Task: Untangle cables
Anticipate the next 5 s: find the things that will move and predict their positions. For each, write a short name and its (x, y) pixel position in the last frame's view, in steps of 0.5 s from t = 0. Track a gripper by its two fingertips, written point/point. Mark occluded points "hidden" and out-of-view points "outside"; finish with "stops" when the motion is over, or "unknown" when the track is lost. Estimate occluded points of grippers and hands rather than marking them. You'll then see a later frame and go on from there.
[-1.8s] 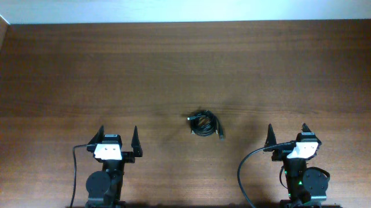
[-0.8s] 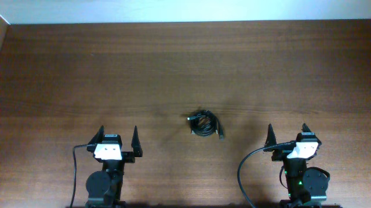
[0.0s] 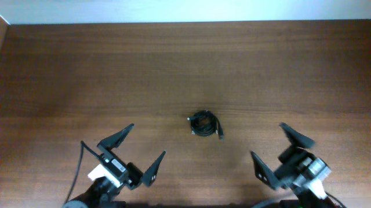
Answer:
thick black cable: (206, 124) (206, 124) (206, 124) (206, 124) (206, 123) (205, 118) (204, 114) (190, 112) (173, 111) stops
thin black cable: (204, 122) (204, 122) (204, 122) (204, 122) (204, 122) (206, 118) (207, 114) (201, 110) (194, 106) stops
thin wavy black cable: (203, 122) (203, 122) (203, 122) (203, 122) (203, 121) (203, 116) (203, 111) (189, 110) (172, 109) stops
robot's left gripper: (134, 123)/(163, 149) (137, 117)/(164, 145) (137, 122)/(163, 132) (147, 131)/(176, 134) (183, 123)/(199, 120) (199, 124)/(202, 124) (200, 106)/(201, 106) (180, 108)/(201, 108) (147, 108)/(177, 104) (126, 103)/(155, 96) (136, 104)/(164, 97)
robot's right gripper: (254, 148)/(282, 122) (277, 160)/(311, 141) (262, 141)/(287, 137) (263, 140)/(293, 148) (240, 119)/(266, 131) (221, 123)/(246, 128) (220, 116)/(246, 122) (223, 106)/(250, 113) (217, 123)/(245, 128) (212, 95)/(238, 101) (212, 112)/(238, 116)

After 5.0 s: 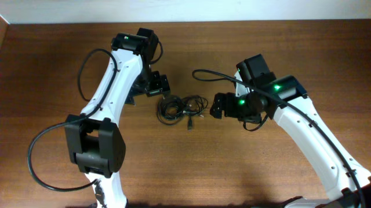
thin black cable: (194, 106) (194, 106) (194, 106) (194, 106) (201, 102) (237, 107) (270, 114) (259, 120) (259, 120) (259, 121) (264, 104)
robot's right gripper: (212, 112)/(238, 116) (206, 102)/(219, 104) (206, 102)/(219, 104) (200, 104)/(209, 106) (208, 103)/(208, 103) (228, 48)/(228, 48) (288, 67)/(288, 67) (270, 87)/(292, 95) (284, 98)/(316, 111) (270, 119)/(282, 126) (277, 122)/(283, 125)

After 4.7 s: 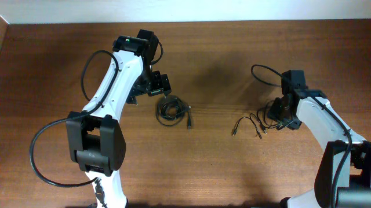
thin black cable: (259, 121) (267, 93) (303, 68) (296, 81) (272, 117) (272, 117) (272, 117) (272, 117) (244, 60) hidden hidden
robot's left gripper: (138, 103)/(165, 95) (138, 103)/(165, 95) (138, 103)/(165, 96) (138, 103)/(165, 96) (138, 103)/(165, 96) (150, 103)/(176, 93) (250, 109)/(275, 104) (276, 121)/(279, 120) (265, 46)/(265, 46) outside outside
robot's right gripper: (275, 116)/(286, 122) (285, 113)/(285, 113) (335, 58)/(335, 58) (317, 60)/(317, 60) (259, 90)/(283, 101) (360, 80)/outside stops

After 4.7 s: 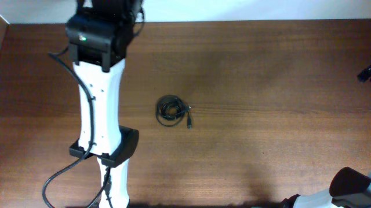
thin black cable: hidden hidden (141, 8) (104, 36) (99, 39) (91, 40) (91, 40) (94, 40) (85, 45) (70, 43) (74, 46)
robot's left gripper: outside outside outside (41, 38)/(67, 29) (69, 51)/(94, 49) (38, 59)/(61, 47) (61, 49)/(78, 32) (67, 50)/(89, 48) (57, 68)/(60, 66) (20, 42)/(40, 34) (55, 54)/(77, 43)

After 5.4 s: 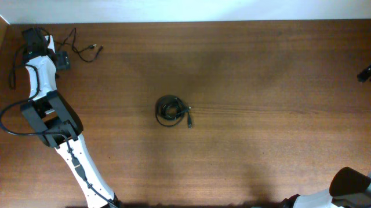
thick black cable: (173, 111) (173, 111) (173, 111) (173, 111) (173, 111) (173, 111) (172, 112) (181, 107) (205, 95) (217, 104) (202, 129)
thin black cable: (75, 46) (69, 43) (63, 40) (60, 40) stops
thin wavy black cable: (172, 109) (172, 109) (172, 109) (172, 109) (172, 109) (172, 109) (171, 109) (181, 101) (206, 80) (212, 76) (188, 80)
robot's left gripper: (42, 65)/(64, 62) (23, 22)/(44, 22) (63, 39)/(86, 34) (145, 65)/(163, 62) (132, 92)/(163, 96) (164, 110)/(173, 109) (160, 110)/(169, 109) (175, 91)/(175, 91) (204, 72)/(204, 72) (177, 58)/(177, 58) (166, 33)/(166, 33)
robot's right gripper: (361, 80)/outside (361, 80)/outside (361, 80)/outside (361, 80)/outside (345, 74)/(368, 102) (243, 85)/(270, 93) (227, 92)/(254, 96) (228, 90)/(256, 95) (210, 82)/(237, 88) (251, 77)/(278, 89) (253, 81)/(281, 93)

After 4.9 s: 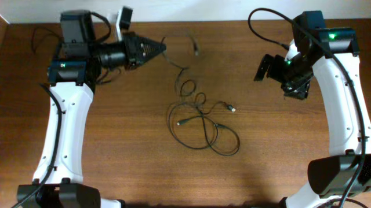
thin wavy black cable: (190, 83) (174, 78) (137, 106) (142, 120) (142, 120) (150, 112) (157, 103) (165, 95) (122, 64) (46, 84) (67, 101)
robot's left gripper: (164, 46)/(164, 46) (132, 11)/(132, 11) (75, 65)/(76, 65) (88, 103)/(111, 84) (145, 109)/(165, 111) (154, 116)/(154, 116) (147, 122)/(155, 123) (166, 74)/(166, 74) (114, 11)/(114, 11) (17, 47)/(36, 30) (70, 101)/(88, 83)
robot's right gripper: (256, 80)/(283, 93) (244, 82)/(273, 92) (244, 84)/(273, 94) (241, 92)/(268, 101) (240, 93)/(267, 103) stops

